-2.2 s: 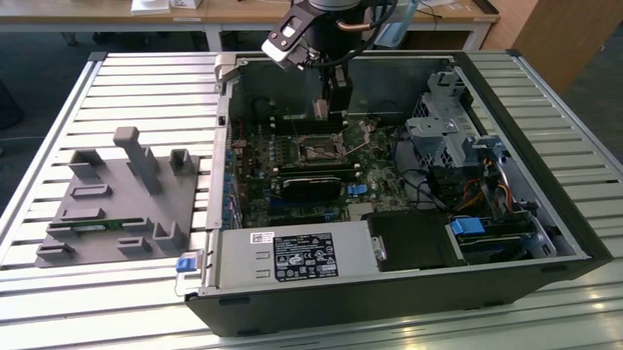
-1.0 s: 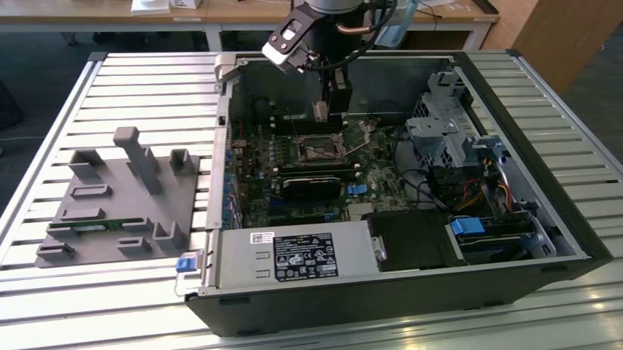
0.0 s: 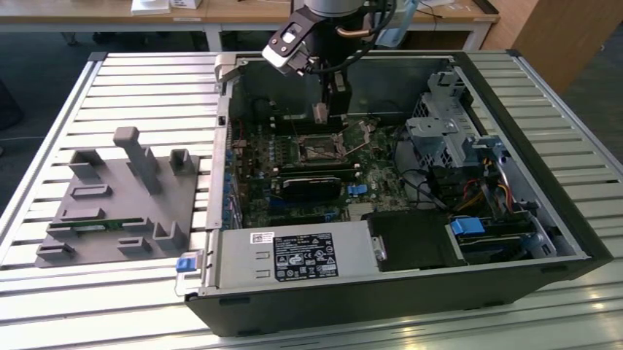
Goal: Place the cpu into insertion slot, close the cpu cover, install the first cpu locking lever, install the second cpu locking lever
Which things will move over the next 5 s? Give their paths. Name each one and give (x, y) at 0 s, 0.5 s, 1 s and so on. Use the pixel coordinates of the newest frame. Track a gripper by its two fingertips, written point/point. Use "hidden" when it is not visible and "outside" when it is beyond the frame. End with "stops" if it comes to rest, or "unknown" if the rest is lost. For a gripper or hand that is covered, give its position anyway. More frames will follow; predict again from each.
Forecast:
silver CPU chip: (328, 113) (328, 115) (328, 117) (328, 119) (328, 122) (328, 124) (328, 125) (327, 126) (327, 129) stops
gripper: (332, 133)/(328, 114) (332, 134)/(328, 116) (333, 136)/(328, 117) (332, 139)/(328, 120) (332, 141)/(328, 123) (332, 143)/(327, 125) (332, 145)/(327, 126) (331, 145)/(327, 127) (331, 147)/(327, 129) stops

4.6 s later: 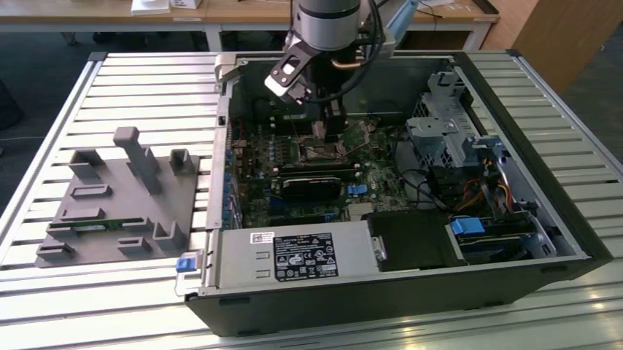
silver CPU chip: (326, 130) (326, 132) (326, 134) (325, 135) (325, 136) (325, 136) (325, 137) (325, 138) (324, 139) stops
gripper: (330, 148)/(326, 130) (329, 150)/(325, 132) (329, 152)/(325, 134) (329, 152)/(325, 134) (329, 152)/(325, 135) (329, 153)/(325, 135) (328, 153)/(325, 135) (328, 154)/(324, 136) (327, 155)/(323, 137) (325, 158)/(322, 140) (324, 161)/(321, 143)

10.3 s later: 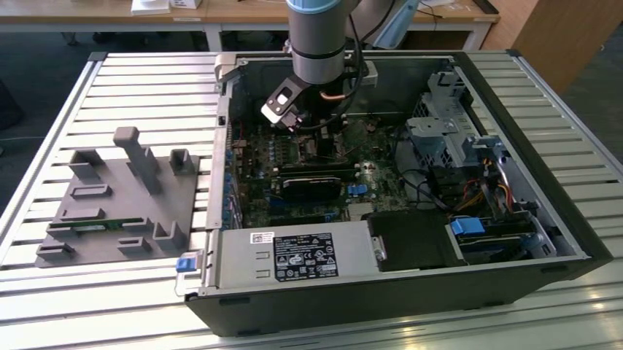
gripper: (322, 165)/(318, 145) (322, 165)/(318, 145) (322, 164)/(319, 144) (322, 162)/(319, 142) (323, 160)/(320, 144) (322, 155)/(321, 148) (322, 152)/(321, 151) stops

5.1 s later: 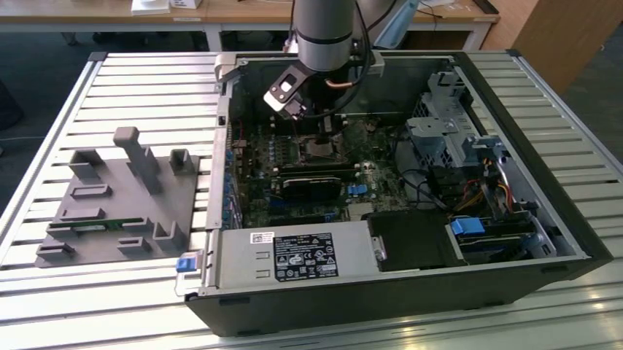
gripper: (322, 149)/(322, 148) (322, 147)/(322, 147) (322, 147)/(322, 147) (322, 147)/(322, 147) (322, 145)/(322, 144) (323, 138)/(323, 138) (327, 137)/(327, 137) (329, 133)/(328, 132) (329, 132)/(329, 132) (332, 132)/(332, 132) (336, 131)/(336, 130)

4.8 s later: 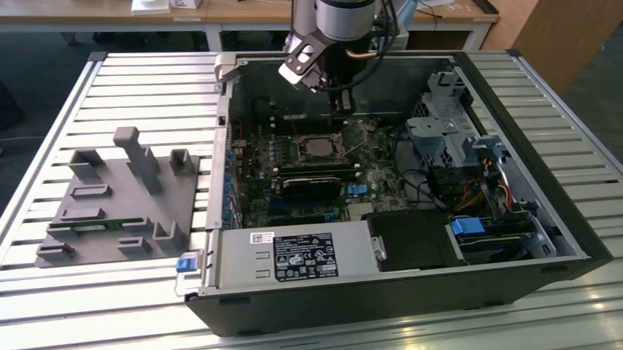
gripper: (335, 132)/(335, 132) (337, 129)/(337, 129) (344, 128)/(344, 128) (350, 128)/(350, 128) (356, 128)/(356, 128) (359, 129)/(359, 129) (363, 130)/(363, 130) (365, 131)/(365, 130) stops

